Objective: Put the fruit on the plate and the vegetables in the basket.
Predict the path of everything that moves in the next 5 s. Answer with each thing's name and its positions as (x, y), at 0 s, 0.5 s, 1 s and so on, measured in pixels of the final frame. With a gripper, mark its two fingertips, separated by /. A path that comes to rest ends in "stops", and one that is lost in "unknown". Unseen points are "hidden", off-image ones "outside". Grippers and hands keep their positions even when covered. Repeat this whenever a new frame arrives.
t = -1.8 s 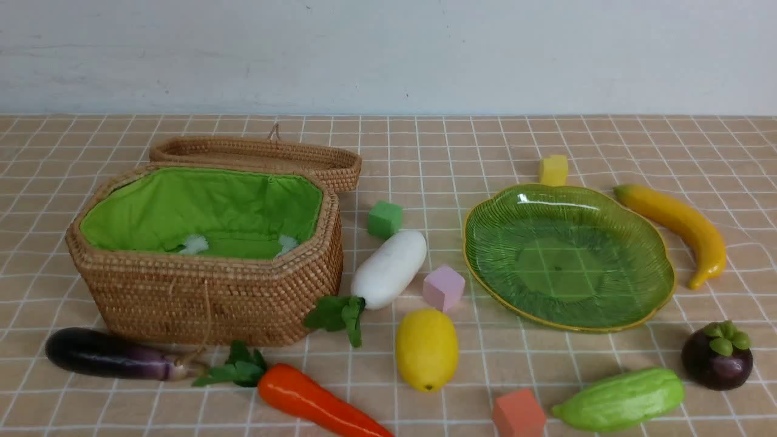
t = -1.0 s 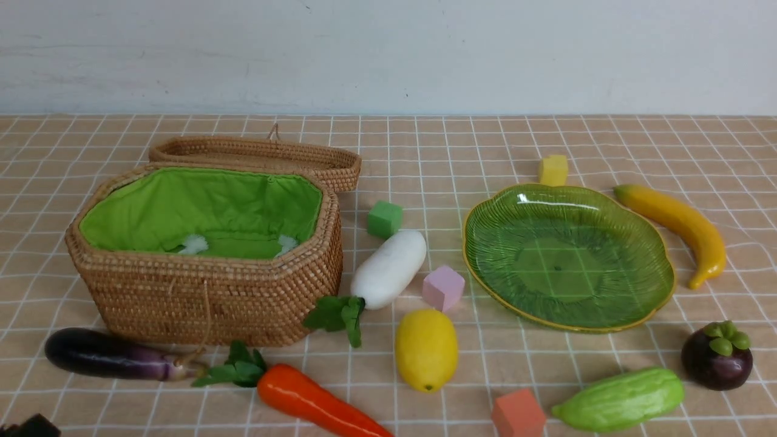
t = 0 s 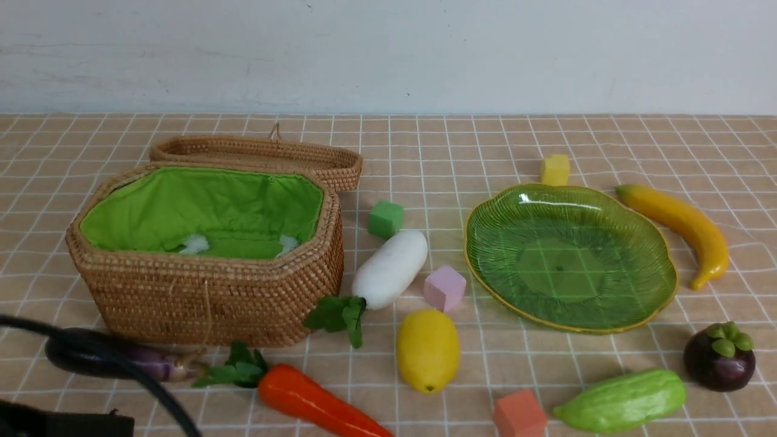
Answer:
purple eggplant: (118, 357) (118, 357) (118, 357) (118, 357) (90, 396) (67, 380) (107, 177) (214, 251) hidden hidden hidden
orange carrot with leaves: (301, 395) (301, 395) (301, 395) (301, 395) (301, 395) (301, 395) (301, 395) (301, 395) (301, 395) (284, 401) (270, 339)
robot's left gripper: (118, 436)/(118, 436) (157, 387)/(157, 387) (133, 365)/(133, 414) (147, 348)/(134, 408) (127, 387)/outside (97, 415)/outside (160, 147)/(172, 176) (199, 136)/(231, 192) (344, 364)/(336, 401) (352, 413)/outside (350, 409)/outside

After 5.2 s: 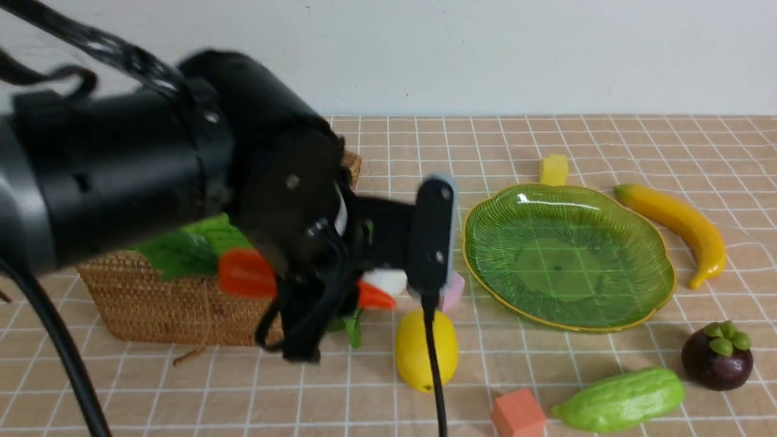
orange carrot with leaves: (265, 273) (234, 246) (226, 245) (223, 249) (223, 249) (223, 249) (223, 249) (223, 249) hidden hidden hidden
white radish with leaves: (376, 280) (376, 280) (376, 280) (378, 278) (384, 267) (390, 256) (305, 214) (195, 177) (223, 242) stops
robot's left gripper: (344, 290)/(339, 321) (255, 142)/(266, 189) (364, 214)/(386, 237) (397, 241)/(436, 279) (376, 243)/(408, 279) (383, 254)/(413, 285) (362, 130)/(387, 182) (203, 148)/(219, 199) (319, 225)/(347, 252) (388, 330)/(451, 356) (400, 342)/(457, 364)

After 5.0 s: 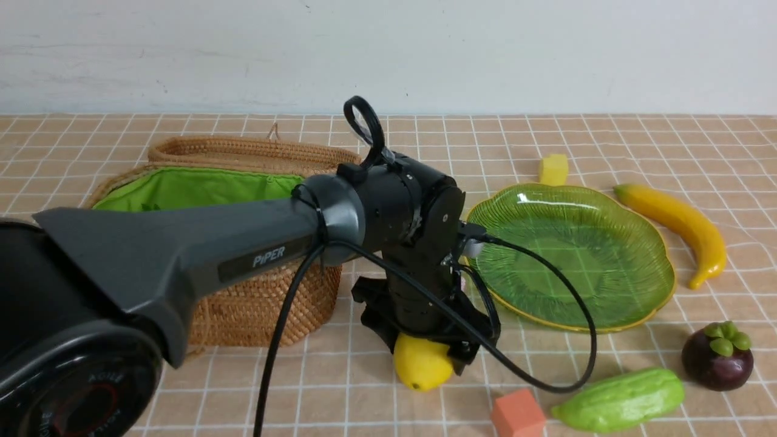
yellow lemon: (426, 350) (453, 285) (556, 257) (596, 212) (551, 256) (545, 263) (542, 266) stops
light green gourd: (622, 401) (622, 401) (622, 401) (622, 401) (622, 401) (622, 401) (619, 404) (540, 331) (353, 146) (214, 169) (234, 262)
robot's left gripper: (400, 342)/(457, 364) (434, 275)/(485, 307) (548, 220)/(598, 256) (514, 199)/(558, 225) (392, 172)/(392, 172) outside outside outside (1, 356)/(1, 356) (15, 343)/(15, 343) (107, 294)/(107, 294)
robot's right gripper: outside outside outside outside (734, 396)/(752, 377) (643, 425)/(639, 371) (633, 425)/(616, 373) outside/(608, 404) (335, 190)/(361, 158) (200, 186)/(237, 139) (508, 56)/(517, 52)

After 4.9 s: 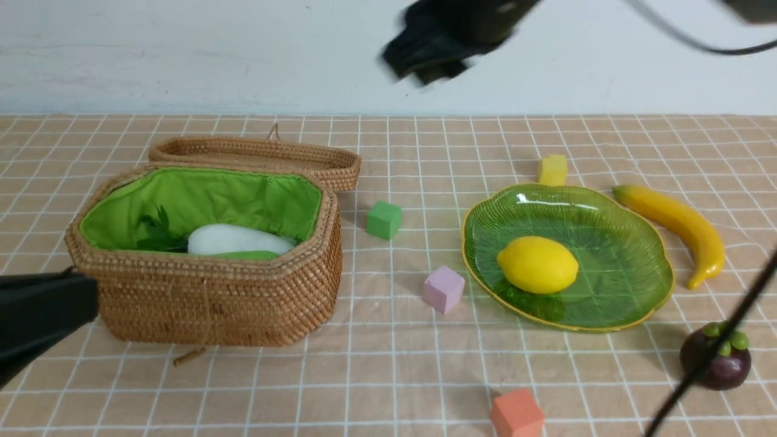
dark purple mangosteen: (717, 357) (717, 357) (717, 361) (693, 306) (652, 267) (616, 276) (609, 276) stops
yellow banana: (684, 225) (684, 225) (684, 225) (684, 225) (684, 225) (684, 225) (670, 210) (636, 173) (603, 209) (577, 230) (572, 233)
robot's left gripper: (86, 292)/(86, 292) (135, 319)/(135, 319) (135, 332)/(135, 332) (135, 339)/(135, 339) (150, 309)/(150, 309) (154, 306)/(154, 306) (157, 303)/(157, 304) (157, 303)/(158, 303) (155, 304)/(156, 305) (52, 335)/(52, 336) outside
robot's right gripper: (426, 72)/(449, 57) (710, 271)/(753, 272) (684, 337)/(752, 347) (667, 359)/(722, 367) (595, 254)/(638, 266) (670, 202)/(727, 206) (680, 245)/(720, 251) (680, 185)/(707, 177) (600, 214)/(633, 188) (733, 184)/(748, 179) outside

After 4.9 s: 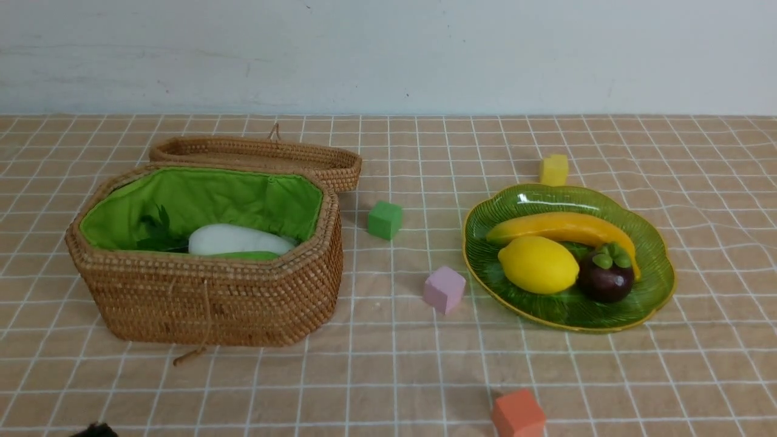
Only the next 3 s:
robot's left gripper: outside outside outside outside outside (50, 431)/(50, 431) outside

